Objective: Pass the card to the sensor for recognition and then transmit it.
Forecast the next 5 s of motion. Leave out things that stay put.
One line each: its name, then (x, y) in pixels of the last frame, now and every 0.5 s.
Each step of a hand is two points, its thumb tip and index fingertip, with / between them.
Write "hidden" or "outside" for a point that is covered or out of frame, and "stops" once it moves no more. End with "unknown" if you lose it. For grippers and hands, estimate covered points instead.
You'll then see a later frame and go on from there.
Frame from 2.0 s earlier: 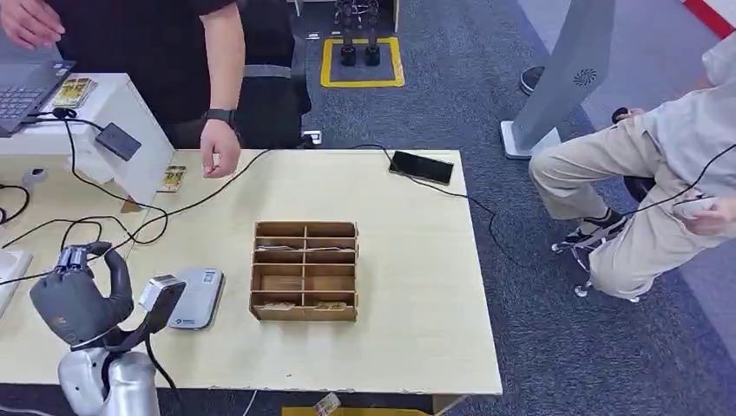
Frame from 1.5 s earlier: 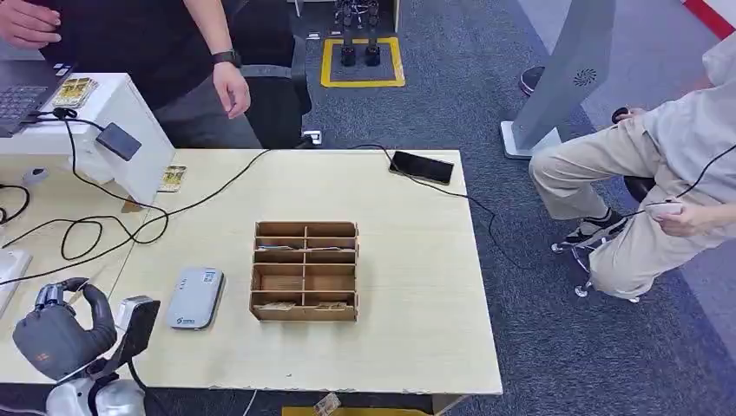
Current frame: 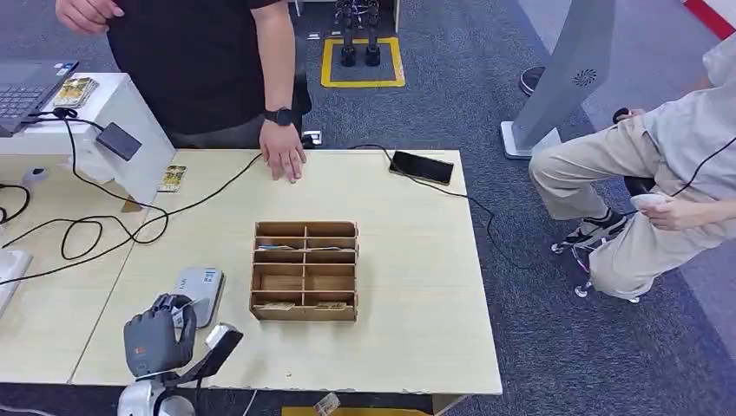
yellow picture card: (181, 313) (200, 313) (220, 313) (240, 314) (241, 314) (207, 286) (196, 244) (185, 202) (176, 169) hidden (181, 165)
gray card reader: (195, 298) (191, 296) (186, 295) (182, 293) (182, 293) (179, 292) (179, 292) (179, 292) (179, 292) (184, 296) (191, 303)
white handheld controller: (650, 202) (648, 206) (647, 209) (645, 213) (684, 137) (688, 80) hidden hidden hidden hidden hidden
robot hand: (187, 303)/(181, 300) (206, 308)/(199, 303) (225, 313)/(217, 307) (244, 317)/(236, 310) (246, 317)/(238, 309) (207, 294)/(194, 290) (207, 256)/(169, 247) (208, 219)/(144, 205) (209, 200)/(123, 181) (208, 244)/(115, 218) (227, 276)/(141, 229)
standing person's left hand (as seen): (123, 14)/(107, 30) (126, 16)/(110, 33) (128, 19)/(114, 36) (131, 22)/(117, 39) (128, 22)/(115, 40) (110, 22)/(95, 37) (110, 24)/(95, 38) (110, 27)/(95, 40) (108, 29)/(94, 42) (102, 33)/(91, 44) (99, 37)/(89, 46)
standing person's right hand (as seen), with watch: (265, 160)/(276, 179) (264, 161)/(276, 180) (263, 161)/(277, 182) (262, 162)/(277, 183) (228, 167)/(239, 188) (197, 198)/(206, 221) (187, 178)/(191, 200) (178, 157)/(177, 180) (166, 152)/(165, 171) (160, 225)/(171, 234) (171, 270)/(190, 280)
seated person's hand: (651, 199)/(638, 208) (650, 203)/(637, 212) (649, 206)/(636, 216) (647, 210)/(635, 219) (693, 130)/(669, 141) (696, 72)/(670, 87) (708, 74)/(688, 91) (721, 76)/(705, 96) (732, 89)/(721, 107) (734, 118)/(728, 127) (733, 101)/(726, 110)

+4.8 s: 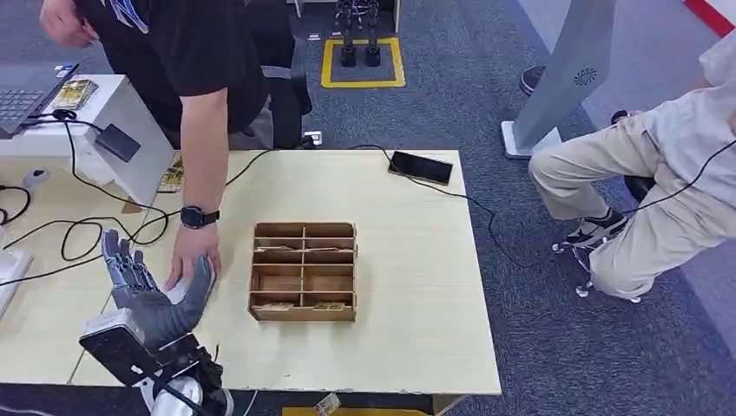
wooden card organizer: (304, 271) (304, 271) (304, 271) (304, 271) (304, 271) (304, 271) (304, 272) (304, 273) (304, 274) (308, 285) (307, 288)
yellow picture card: (331, 307) (331, 307) (331, 307) (331, 307) (331, 307) (331, 307) (330, 307) (328, 307) (325, 308) (323, 319) (333, 330)
white handheld controller: hidden (731, 92) (718, 102) (706, 111) (697, 117) (694, 118) (691, 121) (687, 126) (683, 131) (691, 121) (713, 93)
robot hand: (204, 257)/(112, 231) (261, 305)/(184, 225) (319, 346)/(297, 268) (316, 334)/(320, 273) (312, 328)/(321, 272) (313, 329)/(327, 275) (315, 328)/(328, 281) (314, 320)/(323, 290) (314, 313)/(319, 299) (313, 321)/(319, 309) (323, 333)/(331, 323)
standing person's left hand (as seen): (98, 37)/(89, 46) (101, 38)/(90, 47) (113, 30)/(101, 44) (123, 21)/(110, 39) (130, 18)/(116, 39) (131, 20)/(117, 41) (130, 21)/(118, 43) stops
standing person's right hand (as seen), with watch: (168, 287)/(184, 292) (175, 244)/(198, 263) (223, 176)/(235, 189) (219, 86)/(235, 93) (230, 4)/(253, 14) (252, 63)/(276, 75) (279, 149)/(300, 166) (277, 148)/(298, 166) stops
seated person's hand: (734, 113)/(730, 122) (731, 83)/(719, 92) (721, 93)/(702, 100) (710, 103)/(690, 108) (701, 108)/(682, 114) (698, 110)/(679, 115) (694, 113)/(675, 118) (689, 118)/(671, 123) (684, 122)/(667, 129) (696, 113)/(677, 117) (715, 91)/(693, 106)

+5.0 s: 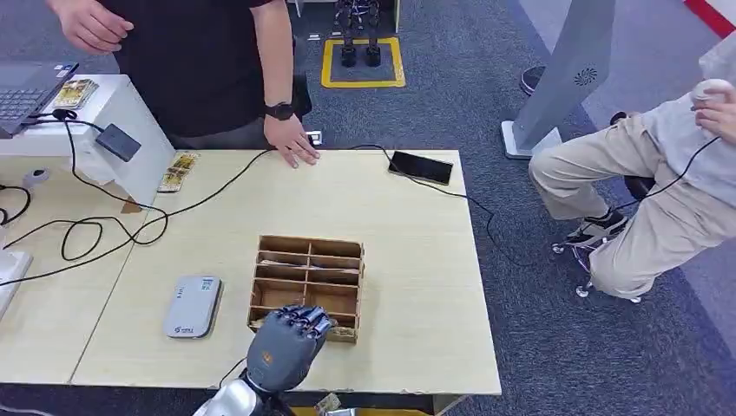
wooden card organizer: (307, 288) (307, 288) (305, 279) (303, 270) stops
yellow picture card: (333, 330) (319, 324) (317, 314) (315, 303) (314, 299) (316, 299) hidden (324, 302) stops
white handheld controller: (713, 93) (715, 86) (714, 93) (713, 101) (703, 107) (696, 115) (694, 117) (691, 118) (674, 118) (663, 119) (659, 119)
robot hand: (323, 333)/(331, 323) (301, 293)/(297, 292) (300, 297)/(286, 275) (298, 301)/(276, 258) (299, 305)/(278, 255) (306, 318)/(309, 275) (311, 323)/(320, 278) (316, 326)/(327, 282) (318, 326)/(329, 280) (322, 324)/(335, 276) (328, 323)/(340, 274)
standing person's left hand (as seen): (132, 26)/(121, 47) (131, 26)/(120, 47) (144, 40)/(130, 58) (156, 54)/(141, 68) (174, 70)/(158, 83) (178, 79)/(163, 91) (175, 76)/(161, 88) (170, 60)/(156, 75) (151, 33)/(137, 53) (142, 22)/(129, 44) (140, 20)/(128, 42)
standing person's right hand (as seen), with watch: (274, 147)/(296, 167) (273, 155)/(292, 174) (271, 168)/(288, 181) (270, 181)/(283, 189) (324, 254)/(323, 269) (321, 299)/(332, 307) (331, 289)/(337, 305) (342, 208)/(355, 218) (280, 188)/(307, 202) (269, 168)/(288, 188) (269, 164)/(285, 185)
seated person's hand: (715, 91)/(693, 106) (718, 84)/(695, 99) (717, 87)/(695, 104) (716, 91)/(696, 108) (706, 96)/(686, 112) (698, 103)/(681, 118) (695, 105)/(679, 121) (691, 107)/(676, 122) (673, 107)/(659, 118) (663, 110)/(649, 120) (659, 110)/(646, 122)

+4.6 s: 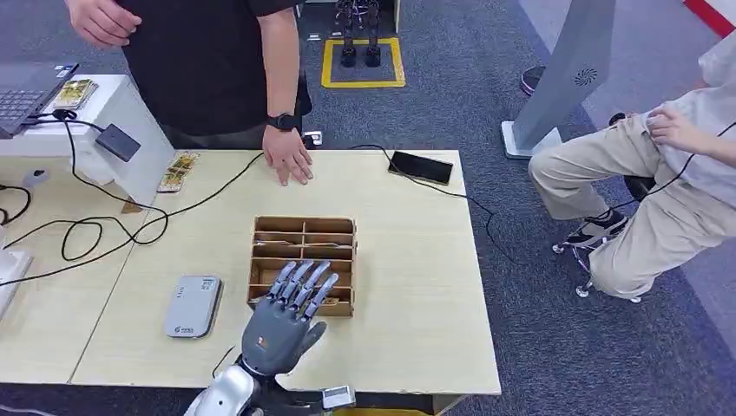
robot hand: (323, 323)/(336, 276) (329, 323)/(342, 273) (335, 324)/(347, 270) (332, 314)/(337, 258) (333, 311)/(338, 279) (336, 318)/(344, 305) (340, 324)/(348, 314) (342, 333)/(354, 298) (342, 336)/(357, 285) (342, 332)/(355, 282) (341, 328)/(354, 278)
standing person's left hand (as seen): (140, 21)/(128, 43) (140, 20)/(128, 42) (140, 20)/(128, 41) (141, 21)/(128, 43) (142, 23)/(129, 43) (142, 24)/(129, 45) (141, 24)/(130, 46) (143, 25)/(131, 47) (158, 33)/(144, 52) (178, 47)/(163, 60) (184, 55)/(169, 68)
standing person's right hand (as seen), with watch: (269, 164)/(285, 185) (269, 164)/(285, 184) (269, 163)/(284, 184) (269, 163)/(284, 184) (269, 163)/(284, 184) (269, 163)/(284, 184) (269, 163)/(284, 184) (270, 163)/(285, 184) (301, 206)/(312, 225) (342, 271)/(349, 289) (338, 285)/(347, 311)

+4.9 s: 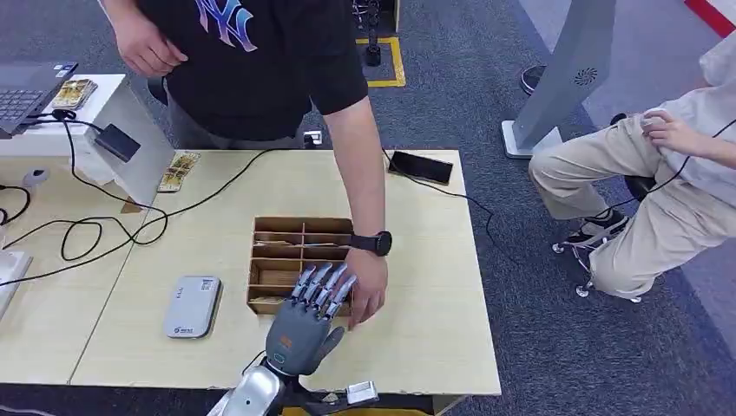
wooden card organizer: (302, 267) (302, 267) (302, 267) (302, 267) (302, 267) (302, 267) (302, 268) (300, 271) (297, 275) (296, 281) (296, 283)
white handheld controller: (655, 121) (648, 121) (641, 120) (635, 119) (635, 118) (638, 120) (639, 123) stops
robot hand: (342, 329)/(354, 278) (340, 327)/(351, 275) (338, 325)/(348, 272) (335, 321)/(343, 266) (334, 312)/(339, 254) (338, 308)/(343, 254) (345, 308)/(352, 270) (350, 311)/(358, 299) (347, 313)/(354, 300) (349, 326)/(359, 296) (346, 332)/(354, 282)
standing person's left hand (as seen): (186, 59)/(171, 70) (175, 43)/(161, 60) (162, 30)/(148, 50) (148, 20)/(134, 41) stops
standing person's right hand (as seen), with watch: (342, 301)/(350, 329) (324, 220)/(337, 240) (307, 169)/(325, 185) (291, 162)/(314, 181) (287, 161)/(312, 180) (287, 161)/(312, 180) (287, 161)/(312, 180) (287, 162)/(313, 180) (287, 162)/(313, 180) (287, 162)/(313, 180) (278, 181)/(295, 199)
seated person's hand: (654, 113)/(643, 128) (648, 112)/(636, 126) (642, 111)/(630, 125) (636, 111)/(624, 125) (636, 111)/(625, 125) (639, 112)/(627, 126) (639, 116)/(627, 129) (637, 118)/(627, 131) (639, 120)/(628, 133) stops

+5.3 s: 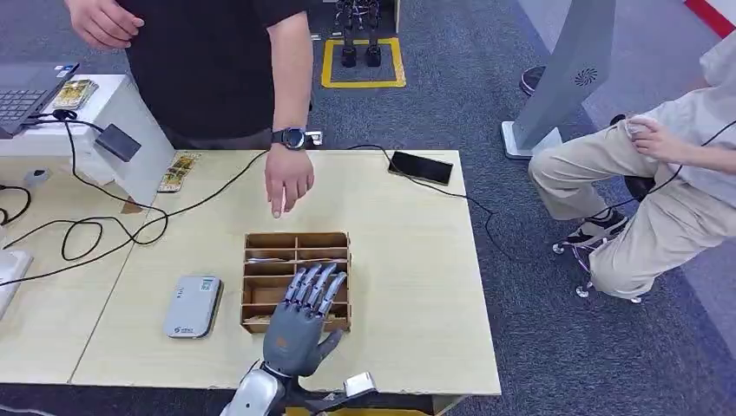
wooden card organizer: (296, 283) (306, 272) (310, 268) (309, 269) (310, 270) (311, 270) (309, 271) (304, 274) (302, 278) (302, 276) (305, 270)
yellow picture card: (321, 318) (327, 307) (328, 304) (328, 305) (329, 305) (329, 306) (326, 305) (318, 301) (316, 300) (314, 290) (313, 277)
white handheld controller: (643, 128) (641, 143) (640, 149) (638, 149) (634, 145) (629, 143) (624, 146) (626, 141) (642, 118) (658, 98) (669, 90)
robot hand: (340, 331)/(344, 274) (328, 327)/(328, 270) (325, 325)/(327, 268) (328, 328)/(334, 273) (332, 332)/(343, 278) (333, 330)/(342, 283) (328, 312)/(334, 301) (317, 302)/(320, 289) (314, 299)/(316, 286) (308, 287)/(308, 273) (302, 270)/(298, 256)
standing person's right hand (as seen), with watch: (269, 200)/(277, 217) (289, 215)/(299, 223) (294, 220)/(304, 227) (292, 219)/(301, 228) (293, 220)/(302, 228) (293, 221)/(303, 229) (293, 221)/(303, 229) (291, 221)/(300, 229) (289, 224)/(298, 233) (290, 223)/(298, 231) (292, 218)/(300, 226)
seated person's hand: (639, 121)/(633, 136) (637, 130)/(629, 145) (635, 133)/(627, 148) (633, 133)/(625, 148) (631, 133)/(624, 147) (627, 134)/(620, 147) (624, 138)/(615, 149) (626, 133)/(616, 146) (643, 113)/(630, 127) (660, 98)/(645, 111) (669, 93)/(654, 103)

